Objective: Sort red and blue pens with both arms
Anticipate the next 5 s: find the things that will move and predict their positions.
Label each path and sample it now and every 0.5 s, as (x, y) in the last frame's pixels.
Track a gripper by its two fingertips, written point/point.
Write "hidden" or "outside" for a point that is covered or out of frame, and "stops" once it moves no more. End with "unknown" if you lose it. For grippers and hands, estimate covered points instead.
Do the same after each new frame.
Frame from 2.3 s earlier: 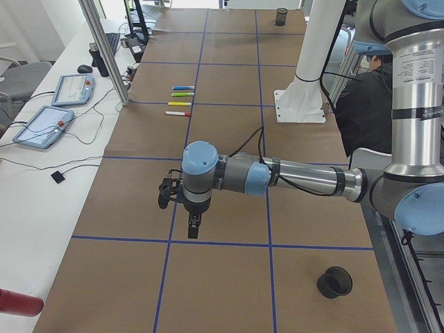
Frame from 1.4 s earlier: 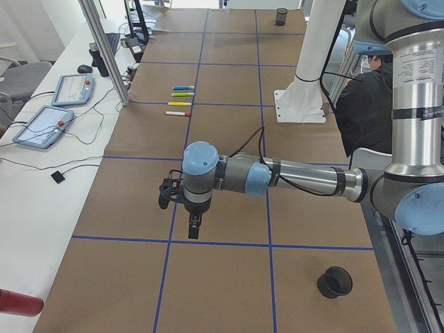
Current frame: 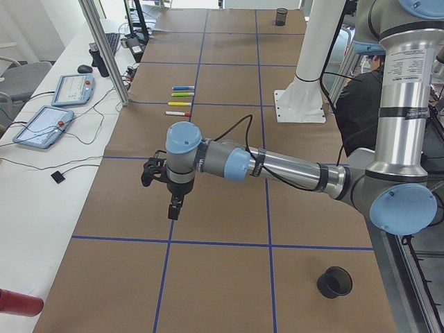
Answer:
robot's left gripper: (175, 218)/(182, 195) (150, 184)/(160, 165) (151, 142)/(159, 127) (156, 119)/(162, 106) (166, 112)/(170, 100) (175, 114)/(179, 104) (178, 116)/(182, 108) (181, 117)/(185, 109) (184, 119)/(187, 112) (185, 118)/(187, 114) (180, 115)/(181, 113)
robot's right gripper: (220, 9)/(222, 4) (209, 12)/(211, 8) (206, 16)/(208, 12) (208, 23)/(209, 19) (202, 31)/(203, 27) (199, 35)/(200, 30) stops

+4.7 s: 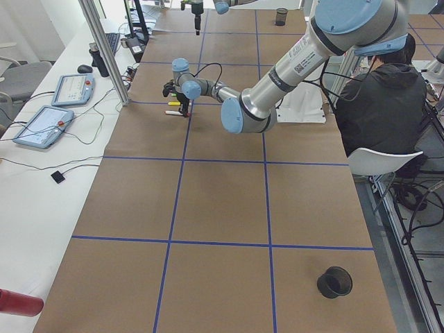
white pen with red cap: (178, 114) (169, 117) (159, 120) (149, 123) (147, 123) (145, 123) stops
robot's left gripper: (185, 117)/(186, 114) (177, 114)/(178, 112) (171, 115)/(172, 113) (160, 124)/(160, 121) (157, 125)/(157, 122) (155, 125)/(155, 122) stops
robot's right gripper: (198, 37)/(199, 32) (198, 37)/(199, 32) (192, 42)/(193, 37) (185, 59)/(186, 53) (184, 78)/(185, 70) (183, 88)/(185, 80) (186, 90)/(188, 84) (187, 90)/(188, 86) stops

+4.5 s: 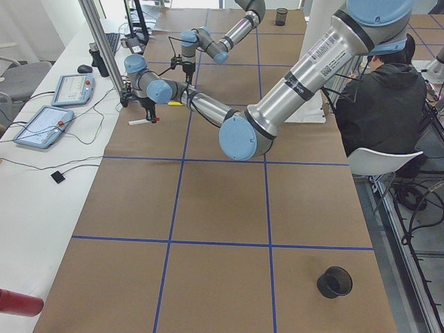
white pen with red cap: (144, 121) (144, 121) (144, 121) (142, 125) (139, 131) (135, 140) (143, 155) (154, 176) (165, 199) (169, 201) (169, 195)
blue pen: hidden hidden hidden hidden (181, 68) (187, 56) (194, 39) (208, 24) (224, 9) (240, 2) (255, 1)
robot's left gripper: (154, 123)/(155, 120) (154, 122)/(155, 120) (155, 122)/(155, 120) (154, 123)/(154, 120) (150, 133)/(150, 130) (146, 144)/(147, 141) (154, 157)/(155, 154) (165, 187)/(167, 184) (177, 209)/(179, 205) (182, 206)/(184, 202) (180, 200)/(183, 197)
robot's right gripper: (189, 91)/(190, 87) (189, 91)/(190, 87) (190, 90)/(190, 89) (187, 84)/(188, 83) (187, 72)/(187, 70) (193, 58)/(193, 56) (201, 41)/(201, 39) (212, 22)/(211, 21) (230, 10)/(229, 8) outside outside

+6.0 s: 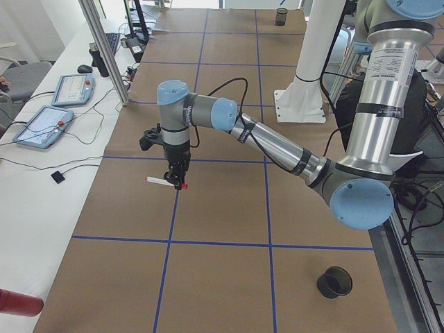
white pen with red cap: (166, 182) (167, 179) (168, 178) (168, 177) (171, 180) (174, 186) (213, 210) (262, 239) (309, 268) hidden hidden
blue pen: (283, 1) (285, 2) (286, 3) (286, 4) (285, 9) (282, 15) stops
robot's left gripper: (179, 189)/(181, 186) (179, 186)/(181, 182) (179, 184)/(182, 181) (180, 184)/(182, 181) (180, 184)/(182, 181) (183, 189)/(185, 186) (210, 214)/(211, 210) (270, 253)/(269, 248) (324, 262)/(321, 257) (349, 254)/(344, 250) (353, 258)/(348, 255)
robot's right gripper: outside (292, 1)/outside (291, 3)/(292, 2) (290, 6)/(291, 5) (289, 8)/(290, 7) (276, 5)/(279, 1) outside outside outside outside outside

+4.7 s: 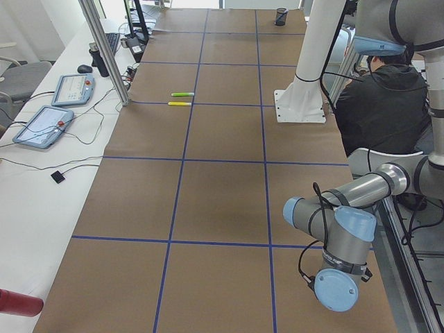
robot's left gripper: (352, 255)/(347, 251) (353, 259)/(348, 255) (355, 260)/(350, 257) (351, 262)/(344, 258) (341, 278)/(316, 261) (278, 296)/(260, 267) (211, 291)/(210, 258) (179, 255)/(185, 228) (174, 224)/(180, 200) (175, 227)/(181, 203) (179, 231)/(184, 207)
robot's right gripper: outside outside outside outside outside (224, 0)/outside (221, 5)/(221, 0) (221, 6)/(223, 1) stops

